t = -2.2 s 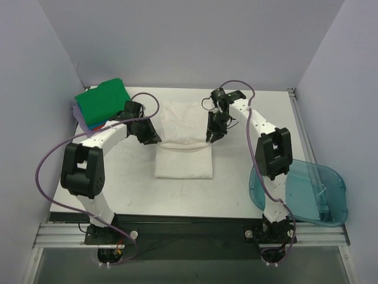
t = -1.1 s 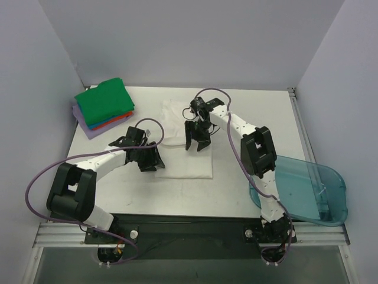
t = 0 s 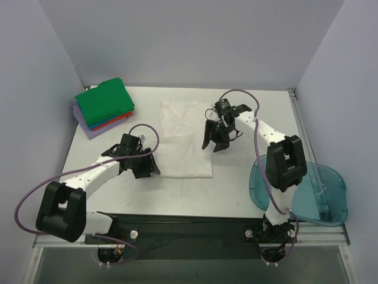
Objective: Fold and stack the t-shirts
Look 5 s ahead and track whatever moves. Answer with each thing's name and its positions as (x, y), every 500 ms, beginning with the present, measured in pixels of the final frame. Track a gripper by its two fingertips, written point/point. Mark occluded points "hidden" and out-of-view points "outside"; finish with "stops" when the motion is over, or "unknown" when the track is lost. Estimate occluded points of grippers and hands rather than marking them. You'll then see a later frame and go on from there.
white t-shirt: (185, 141) (185, 141) (185, 141) (185, 141) (185, 141) (186, 142) (185, 152) (184, 162) (184, 168) (187, 165) (188, 160)
robot's left gripper: (151, 176)/(160, 172) (151, 178)/(160, 174) (151, 178)/(160, 175) (153, 179)/(160, 176) (158, 177)/(159, 176) (157, 176)/(157, 176) (155, 179)/(155, 179) (147, 193)/(147, 193) (148, 190)/(148, 190) (153, 166)/(153, 166) (155, 152)/(155, 152)
robot's right gripper: (204, 148)/(214, 151) (209, 173)/(216, 175) (209, 176)/(214, 177) (210, 177)/(212, 178) (210, 177)/(212, 178) (212, 177)/(214, 178) (215, 177)/(217, 177) (217, 191)/(219, 191) (218, 182)/(221, 183) (217, 156)/(219, 157) (211, 136)/(213, 136)

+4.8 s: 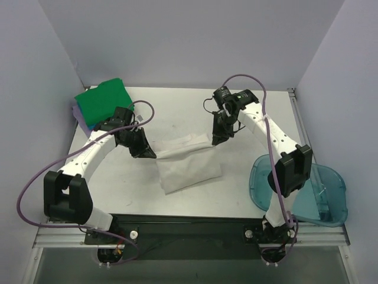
white t-shirt: (188, 163) (187, 158) (186, 154) (186, 154) (186, 154) (186, 154) (188, 154) (179, 147) (172, 132) (166, 119) (152, 108)
robot's left gripper: (155, 156)/(155, 156) (154, 146)/(154, 146) (147, 130)/(154, 124) (151, 158)/(158, 153) (155, 162)/(161, 156) (159, 161)/(166, 155) (175, 156)/(175, 156) (164, 144)/(164, 144) (157, 128)/(158, 128) (157, 105)/(157, 105) (144, 100)/(144, 100)
robot's right gripper: (214, 144)/(216, 144) (209, 132)/(211, 133) (204, 120)/(217, 123) (193, 145)/(206, 146) (195, 159)/(207, 161) (195, 159)/(207, 161) (195, 161)/(207, 162) (199, 161)/(213, 162) (208, 153)/(222, 154) (211, 149)/(225, 150) (211, 150)/(225, 151)

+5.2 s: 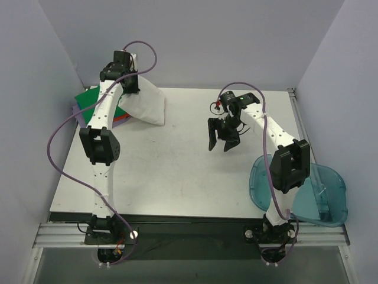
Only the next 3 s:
white t-shirt: (144, 102) (135, 96) (114, 84) (109, 92) (104, 97) (102, 99) (102, 99)
robot's left gripper: (137, 92)/(137, 92) (128, 85)/(128, 85) (100, 72)/(100, 72) (97, 85)/(98, 85) (76, 102)/(89, 96) (73, 107)/(91, 101) (130, 118)/(149, 115)

